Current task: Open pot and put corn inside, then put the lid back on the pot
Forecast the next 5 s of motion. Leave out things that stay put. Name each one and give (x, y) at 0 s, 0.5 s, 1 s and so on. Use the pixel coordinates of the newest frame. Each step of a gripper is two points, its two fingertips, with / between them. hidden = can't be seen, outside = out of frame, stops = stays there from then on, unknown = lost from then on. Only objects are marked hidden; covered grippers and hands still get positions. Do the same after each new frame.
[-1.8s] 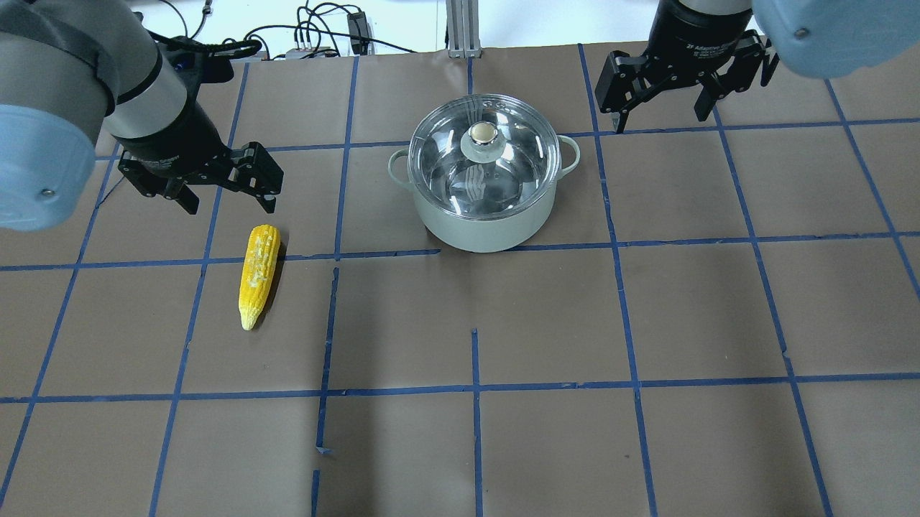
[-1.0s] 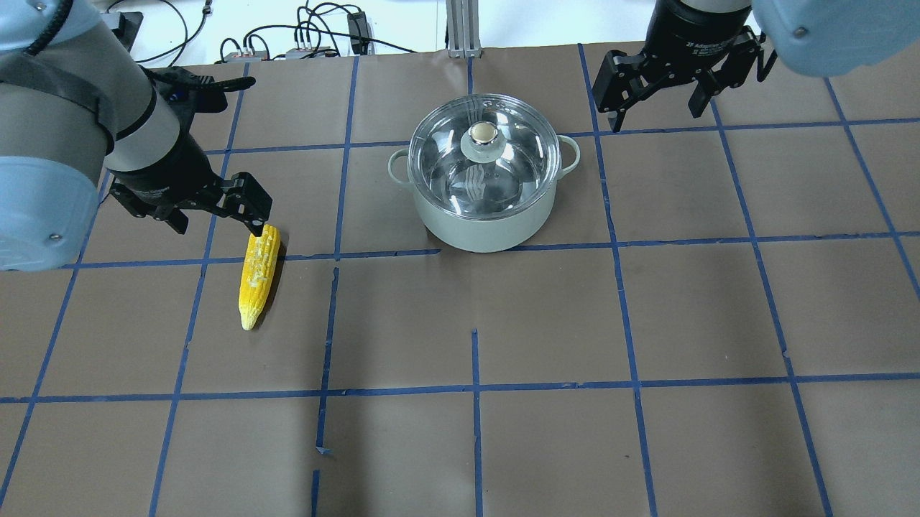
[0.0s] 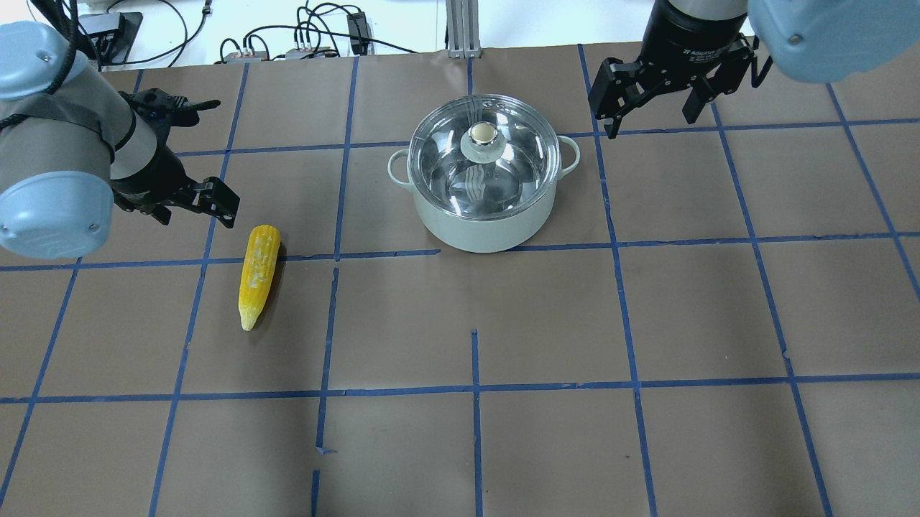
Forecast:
yellow corn cob: (259, 274) (259, 274) (259, 274) (260, 275) (249, 272) (214, 258) (175, 236) (179, 231) (211, 229) (242, 226) (299, 207)
glass pot lid: (484, 155) (484, 155) (484, 155) (484, 155) (484, 155) (484, 155) (484, 155) (486, 153) (501, 136) (516, 119) (569, 103)
robot's left gripper: (182, 218)/(238, 221) (215, 243)/(266, 244) (229, 257)/(277, 259) (239, 256)/(279, 257) (250, 253)/(269, 253) (214, 234)/(226, 234) (172, 209)/(185, 210) (183, 199)/(197, 198) (227, 200)/(240, 199) (249, 200)/(261, 198) (270, 186)/(281, 184)
robot's right gripper: (613, 132)/(685, 119) (599, 123)/(669, 115) (535, 83)/(600, 81) (456, 103)/(513, 102) (451, 117)/(506, 116) (455, 129)/(509, 128) (457, 132)/(509, 132) (460, 137)/(504, 137) (468, 135)/(498, 135) (499, 96)/(531, 95) (621, 64)/(653, 62)

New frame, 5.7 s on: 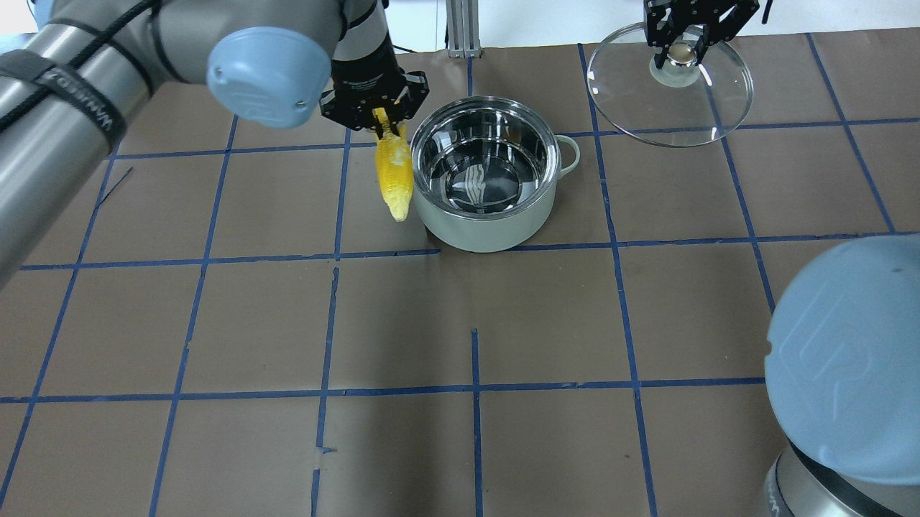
yellow corn cob: (394, 167) (450, 151) (468, 154) (476, 165) (482, 171) stops
glass pot lid: (670, 85) (670, 85) (670, 85) (670, 85) (668, 83) (645, 84) (582, 99) (525, 120) (490, 143) (486, 150) (482, 153)
robot's left gripper: (378, 139)/(389, 136) (438, 123)/(448, 121) (456, 126)/(466, 124) (459, 133)/(479, 129) (435, 127)/(486, 117) (372, 105)/(427, 98) (268, 107)/(327, 105) (194, 152)/(260, 152) (187, 162)/(256, 162) (184, 185)/(253, 184) (178, 202)/(250, 199)
robot's right gripper: (658, 64)/(690, 62) (658, 65)/(691, 63) (659, 65)/(691, 64) (658, 66)/(691, 64) (658, 65)/(691, 64) (635, 58)/(668, 56) (539, 84)/(572, 82) (491, 112)/(522, 110) (474, 124)/(504, 122) (470, 130)/(500, 127) (466, 133)/(496, 131)

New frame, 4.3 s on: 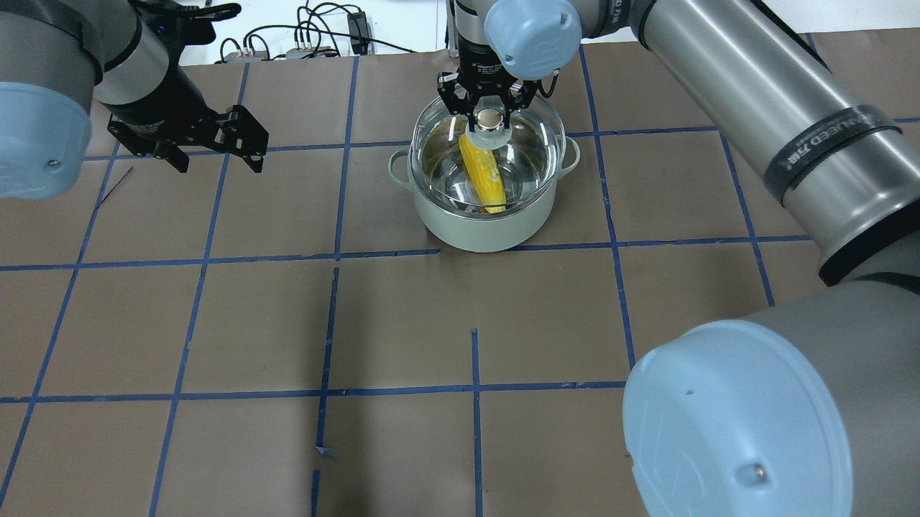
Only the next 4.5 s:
robot's left gripper: (189, 170)/(257, 170) (178, 200)/(249, 196) stops
robot's right gripper: (473, 128)/(503, 126) (466, 132)/(496, 130) (468, 133)/(498, 131) (467, 135)/(497, 133) (469, 136)/(500, 133) (462, 130)/(509, 126) (510, 85)/(559, 82) (613, 79)/(673, 71) (644, 136)/(713, 126) (638, 130)/(708, 120)

